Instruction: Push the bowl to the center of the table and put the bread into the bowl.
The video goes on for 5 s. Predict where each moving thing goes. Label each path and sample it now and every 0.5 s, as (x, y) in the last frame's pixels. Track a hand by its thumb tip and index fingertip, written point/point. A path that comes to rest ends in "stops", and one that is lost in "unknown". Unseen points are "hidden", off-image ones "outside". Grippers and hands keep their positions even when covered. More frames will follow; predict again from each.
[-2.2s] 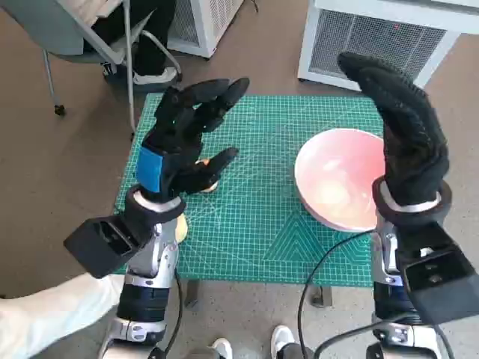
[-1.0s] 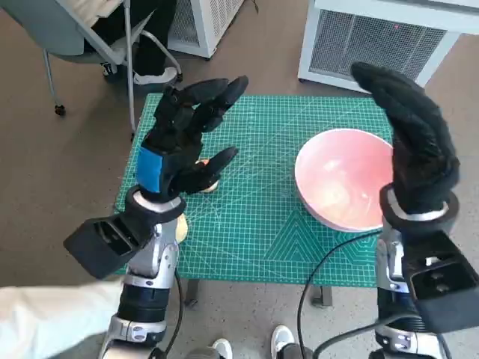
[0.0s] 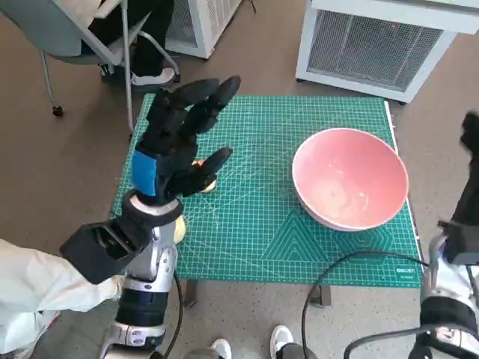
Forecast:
pink bowl: (352, 180) (352, 180) (331, 178) (309, 175) (287, 173) stops
left robot hand: (231, 150)/(239, 78) (227, 150)/(234, 79) (212, 156)/(217, 85) (197, 161)/(199, 92) (183, 167)/(181, 99) (161, 177)/(158, 111) (131, 202)/(140, 142) (130, 209)/(151, 155) (162, 182)/(185, 132) (193, 170)/(219, 127) (188, 178)/(214, 139)
right robot hand: (478, 135)/(470, 115) (465, 162)/(438, 144) (434, 146)/(407, 133) (402, 130)/(376, 122) (371, 114)/(346, 111) (375, 98)/(347, 92) (398, 71)/(362, 48) (368, 66)/(339, 41) (353, 80)/(327, 61) (356, 84)/(331, 66) (366, 88)/(342, 69)

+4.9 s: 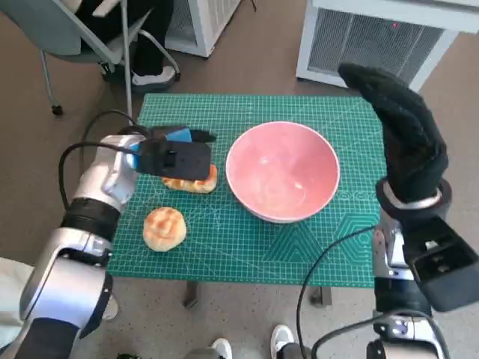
long striped bread: (190, 174) (190, 174) (190, 174) (189, 173) (189, 151) (198, 101) (247, 81) (284, 133) (291, 156) (290, 171) (287, 176)
left robot hand: (189, 176)/(216, 138) (185, 189)/(206, 146) (188, 192)/(206, 149) (191, 188)/(206, 149) (192, 169)/(207, 130) (198, 123)/(216, 77) (248, 108)/(269, 55) (280, 153)/(307, 114) (275, 174)/(309, 128) (260, 188)/(302, 131) (207, 202)/(239, 142)
right robot hand: (365, 87)/(341, 69) (368, 91)/(345, 71) (368, 91)/(346, 71) (367, 93)/(345, 73) (369, 93)/(347, 73) (374, 93)/(352, 73) (378, 96)/(356, 76) (377, 100)/(354, 79) (379, 105)/(357, 84) (382, 110)/(361, 88) (386, 111)/(363, 88)

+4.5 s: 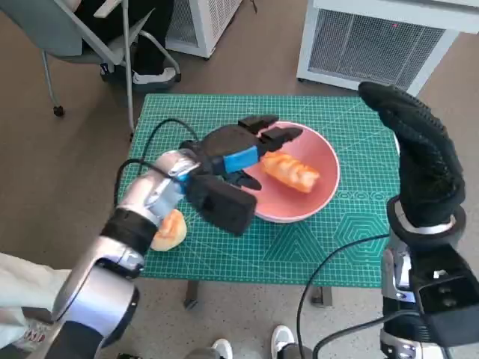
long striped bread: (290, 171) (287, 176) (285, 181) stops
round bread bun: (165, 228) (165, 228) (165, 228) (165, 228) (165, 228) (167, 224) (163, 222) (175, 181) (223, 166) (279, 160) (274, 175)
left robot hand: (260, 188)/(302, 131) (207, 202)/(239, 142) (154, 217)/(176, 153) (146, 238)/(168, 176) (162, 254)/(185, 200) (169, 248)/(191, 201) (168, 244)/(185, 209) (183, 207)/(200, 168) (226, 191)/(250, 155) (275, 183)/(309, 153) (272, 187)/(313, 149)
right robot hand: (382, 110)/(361, 88) (386, 111)/(363, 88) (389, 111)/(365, 88) (388, 111)/(363, 88) (385, 110)/(360, 88) (384, 109)/(359, 87) (388, 109)/(362, 86) (382, 109)/(358, 87) (378, 106)/(354, 84) (373, 101)/(350, 80) (378, 103)/(355, 82)

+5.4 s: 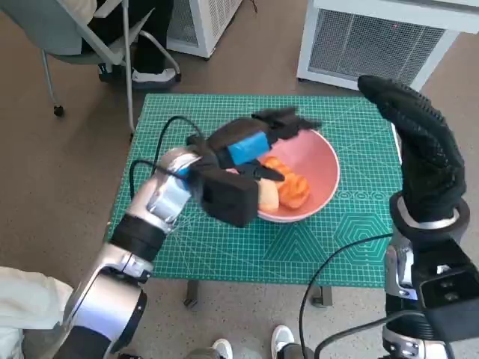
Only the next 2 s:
round bread bun: (259, 194) (270, 194) stops
left robot hand: (284, 179)/(320, 124) (291, 144)/(298, 65) (274, 143)/(275, 61) (256, 142)/(252, 58) (247, 141)/(243, 58)
right robot hand: (383, 103)/(360, 82) (387, 92)/(364, 71) (381, 82)/(359, 61) (376, 72)/(354, 51) (373, 70)/(351, 50)

